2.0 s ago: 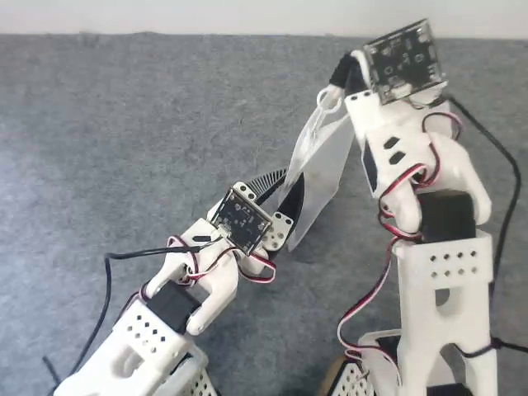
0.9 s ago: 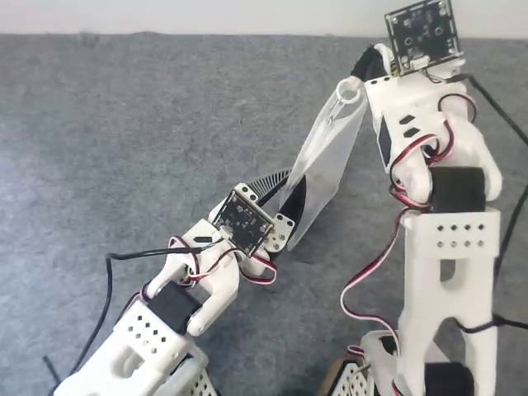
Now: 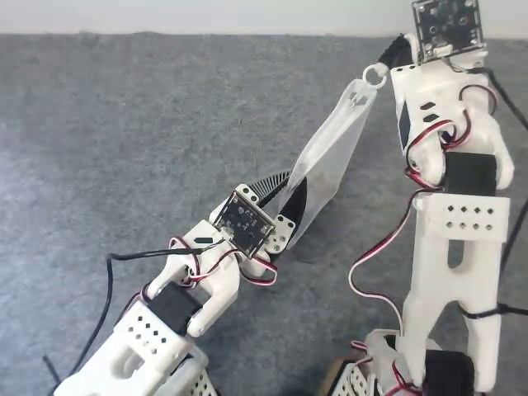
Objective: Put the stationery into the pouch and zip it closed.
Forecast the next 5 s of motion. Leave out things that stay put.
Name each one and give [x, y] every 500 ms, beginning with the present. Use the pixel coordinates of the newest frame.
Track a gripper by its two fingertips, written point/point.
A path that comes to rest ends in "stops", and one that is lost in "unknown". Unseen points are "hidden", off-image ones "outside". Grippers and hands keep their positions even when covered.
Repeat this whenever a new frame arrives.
translucent zipper pouch: [326, 162] [327, 162] [330, 160] [380, 142] [426, 161] [423, 179] [401, 177] hidden hidden [377, 175] [375, 179]
green and white glue stick: hidden hidden hidden hidden [395, 215] [392, 209] [387, 200] hidden hidden hidden hidden
blue pen: hidden hidden hidden hidden [417, 206] [409, 202] [397, 194] hidden hidden hidden hidden
pastel pen: hidden hidden hidden hidden [421, 178] [413, 172] [399, 162] hidden hidden hidden hidden
left gripper: [299, 172]/[306, 176] [299, 172]/[307, 177] [301, 172]/[308, 177] [298, 181]/[303, 185] [295, 186]/[299, 190] [271, 174]/[275, 177] [230, 154]/[235, 155] [184, 142]/[189, 142] [148, 132]/[153, 132] [147, 131]/[152, 131] [146, 126]/[151, 126]
right gripper: [409, 58]/[416, 55] [414, 58]/[421, 55] [434, 54]/[441, 53] [486, 65]/[492, 65] [511, 81]/[517, 81] [457, 93]/[464, 91] [372, 101]/[380, 98] [322, 128]/[330, 124] [280, 155]/[292, 147] [274, 181]/[303, 156] [297, 192]/[325, 164]

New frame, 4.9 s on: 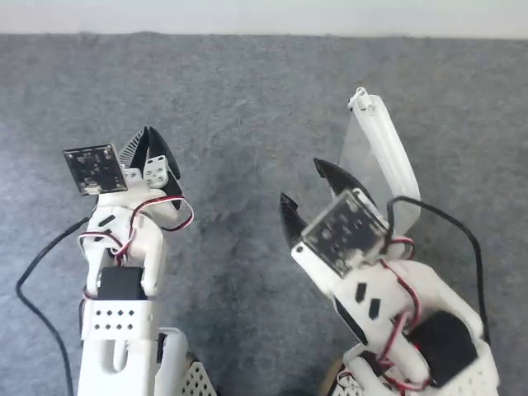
translucent zipper pouch: [375, 179] [375, 179] [375, 179] [341, 179] [336, 186] [282, 228] [261, 245] stops
left gripper: [146, 126]/[151, 126] [146, 126]/[151, 126] [146, 126]/[151, 126] [142, 127]/[147, 127] [101, 136]/[106, 136] [89, 147]/[95, 146] [104, 156]/[109, 155] [134, 163]/[140, 163] [159, 173]/[164, 173] [160, 191]/[165, 191] [160, 209]/[165, 209]
right gripper: [281, 192]/[314, 158] [360, 189]/[369, 184] [441, 180]/[453, 180] [342, 195]/[350, 191] [328, 203]/[336, 199] [329, 206]/[336, 203] [334, 216]/[341, 212] [341, 228]/[348, 225] [349, 240]/[355, 238] [357, 247]/[363, 245] [364, 255]/[371, 253]

